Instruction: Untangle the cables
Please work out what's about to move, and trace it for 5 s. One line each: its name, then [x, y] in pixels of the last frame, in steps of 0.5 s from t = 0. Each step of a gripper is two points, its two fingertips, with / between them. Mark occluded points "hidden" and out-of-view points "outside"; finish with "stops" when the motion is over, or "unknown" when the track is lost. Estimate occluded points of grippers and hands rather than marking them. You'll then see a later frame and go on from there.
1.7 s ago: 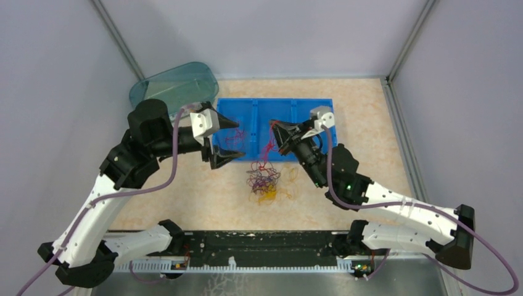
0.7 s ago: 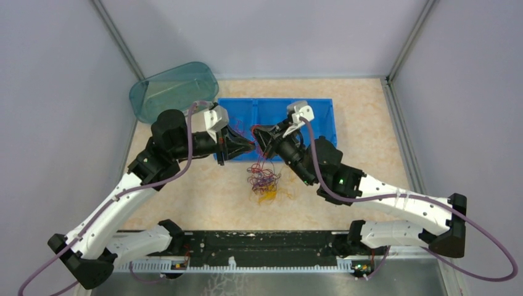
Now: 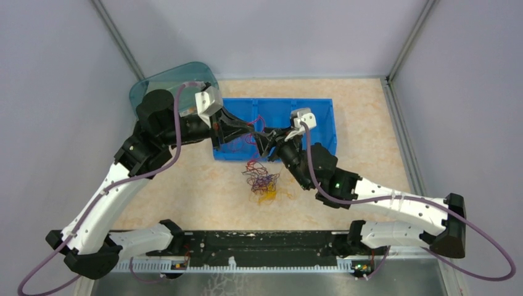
red cable: [255, 147] [257, 145] [258, 145] [253, 139] [252, 143] [245, 150] [240, 147] [236, 136] [245, 134] [274, 137] [280, 141]
red cable: [261, 179] [261, 179] [261, 179] [261, 180] [261, 179] [259, 180] [257, 181] [256, 183] [249, 180] [257, 179] [260, 178]
purple cable tangle: [261, 179] [261, 179] [262, 179] [262, 178] [262, 179] [260, 180] [257, 180] [253, 179] [252, 176] [266, 182] [274, 186]
robot's left gripper: [255, 128]/[255, 128] [250, 136]/[250, 136] [239, 127]/[239, 127] [228, 101]/[231, 106] [223, 96]/[243, 122] [226, 105]/[247, 125] [231, 118]/[247, 132] [213, 99]/[231, 113] [199, 90]/[218, 107] [200, 93]/[219, 112] [248, 123]/[253, 152]
robot's right gripper: [253, 131]/[264, 128] [262, 122]/[269, 121] [276, 123]/[276, 123] [272, 123]/[272, 123] [261, 125]/[261, 125] [241, 130]/[241, 130] [245, 120]/[245, 120] [256, 117]/[256, 117] [278, 119]/[278, 119] [314, 103]/[315, 103] [269, 111]/[269, 110]

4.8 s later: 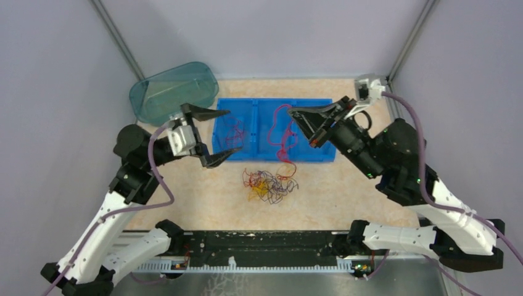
red cable: [284, 141] [271, 140] [258, 139] [248, 136] [237, 134] [244, 132] [249, 132] [243, 138] [231, 146] [222, 148] [221, 149]
red cable: [261, 178] [259, 178] [257, 178] [257, 179] [256, 179] [253, 179] [252, 179] [251, 179] [251, 180] stops
purple cable tangle: [274, 186] [274, 186] [273, 186] [271, 184] [269, 183] [263, 179] [261, 177] [260, 177] [259, 177] [258, 179] [257, 182]
robot's left gripper: [231, 112]/[242, 144] [252, 131]/[255, 156] [245, 121]/[252, 131] [226, 107]/[242, 114] [211, 102]/[227, 111] [204, 100]/[222, 112] [210, 102]/[227, 118] [227, 107]/[229, 110] [233, 114]/[234, 114] [237, 116]/[237, 116] [238, 117]/[238, 118]
robot's right gripper: [288, 107]/[288, 107] [257, 111]/[257, 111] [253, 109]/[253, 109] [228, 112]/[228, 112] [239, 112]/[239, 112] [279, 117]/[280, 116] [307, 116]/[307, 116] [270, 125]/[270, 124] [251, 145]/[255, 131] [282, 141]/[287, 129] [225, 155]/[232, 146]

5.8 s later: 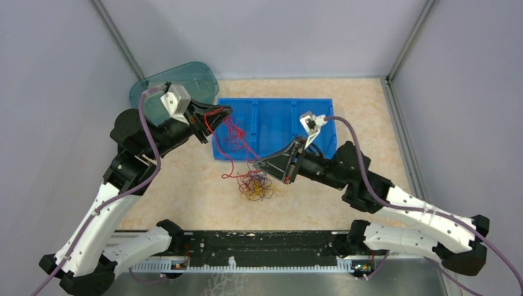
red cable: [231, 146] [240, 138] [262, 129] [272, 134] [304, 137] [301, 131] [261, 130] [245, 130] [234, 113] [235, 121] [232, 125]
robot's left gripper: [229, 106]/[230, 106] [219, 95]/[220, 95] [217, 88]/[217, 88] [206, 88]/[213, 92] [230, 125]/[242, 147] [239, 140]/[244, 166] [250, 135]/[252, 160] [258, 151]/[251, 174] [257, 153]/[253, 169] [243, 143]/[246, 171] [253, 149]/[255, 167]
robot's right gripper: [254, 163]/[254, 163] [285, 171]/[285, 171] [325, 157]/[326, 157] [343, 137]/[343, 136] [313, 94]/[313, 94] [296, 88]/[296, 88] [265, 82]/[266, 82] [231, 89]/[232, 88] [227, 83]/[227, 83] stops

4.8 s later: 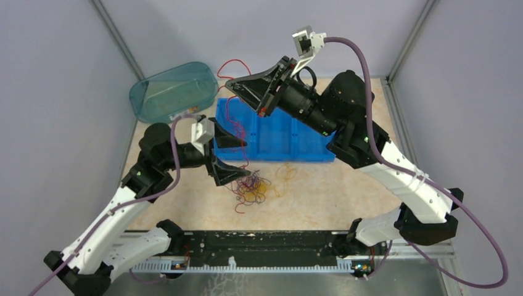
robot's left gripper: [247, 145]/[251, 171] [249, 143]/[249, 143] [240, 103]/[240, 103] [231, 86]/[231, 86] [237, 87]/[237, 87] [245, 93]/[245, 93] [248, 86]/[248, 86] [245, 97]/[249, 101] [228, 97]/[239, 105] [234, 133]/[240, 142] [229, 124]/[238, 134]
robot's right gripper: [227, 81]/[227, 81] [231, 82]/[231, 81] [241, 108]/[248, 106] [262, 130]/[270, 129] [273, 133]/[280, 132] [278, 132]/[285, 132] [279, 133]/[286, 133] [279, 134]/[287, 133] [278, 136]/[287, 135] [273, 156]/[282, 155] [256, 183]/[264, 179]

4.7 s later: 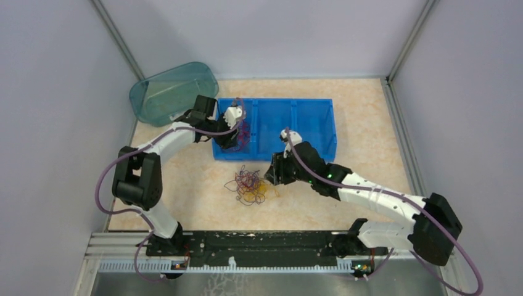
red cable: [248, 182] [248, 182] [248, 184] [247, 184] [249, 187] [256, 191] [258, 192] [259, 192] [258, 191] [255, 185] [244, 164]
purple cable tangle: [248, 186] [248, 186] [250, 188] [249, 188] [253, 192] [261, 198] [263, 199] [264, 199] [263, 197] [259, 192] [244, 172]
yellow cable bundle: [257, 191] [255, 192] [257, 191] [255, 192] [257, 195] [263, 196] [264, 197] [264, 197] [263, 197] [261, 193] [251, 170]
robot's left gripper: [232, 136]/[237, 145] [229, 121]/[240, 134] [225, 133]/[233, 153] [215, 151]/[223, 168] [216, 158]/[223, 173] [233, 171]/[235, 188] [238, 173]/[244, 186] [238, 175]/[245, 185] [240, 179]/[244, 184] [244, 162]/[244, 162] [249, 142]/[249, 142]
robot's right gripper: [265, 175]/[274, 172] [260, 189]/[264, 187] [284, 199]/[286, 198] [253, 179]/[267, 174] [261, 188]/[263, 187] [277, 199]/[278, 199] [279, 199]/[280, 199] [280, 197]/[281, 197] [281, 195]/[282, 195] [279, 191]/[287, 190] [261, 158]/[277, 151]

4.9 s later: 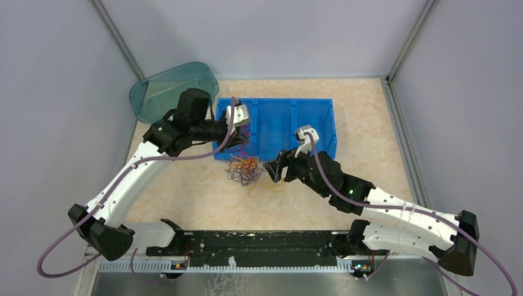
red cable: [244, 164] [248, 168] [247, 167] [247, 162] [250, 153] [248, 137] [234, 114] [214, 97] [193, 80] [169, 89] [101, 107]
purple cable tangle: [244, 170] [249, 185] [249, 184] [250, 186] [257, 194] [260, 196] [264, 194] [264, 192] [270, 195] stops
yellow cable bundle: [250, 168] [254, 177] [252, 176] [252, 175] [254, 180] [255, 181] [262, 174] [260, 174] [261, 183] [261, 185] [265, 188]
robot's left gripper: [248, 141]/[248, 141] [247, 144]/[247, 144] [246, 139]/[246, 139] [246, 137]/[246, 137] [251, 121]/[251, 121] [243, 98]/[243, 98] [219, 66]/[219, 66] [181, 34]/[181, 34] outside outside outside
robot's right gripper: [264, 163]/[279, 157] [246, 153]/[258, 145] [245, 151]/[255, 146] [245, 142]/[256, 138] [238, 152]/[249, 148] [250, 170]/[261, 166] [258, 173]/[269, 170] [264, 178]/[275, 176] [273, 179]/[284, 178] [278, 184]/[289, 183] [282, 185]/[293, 184]

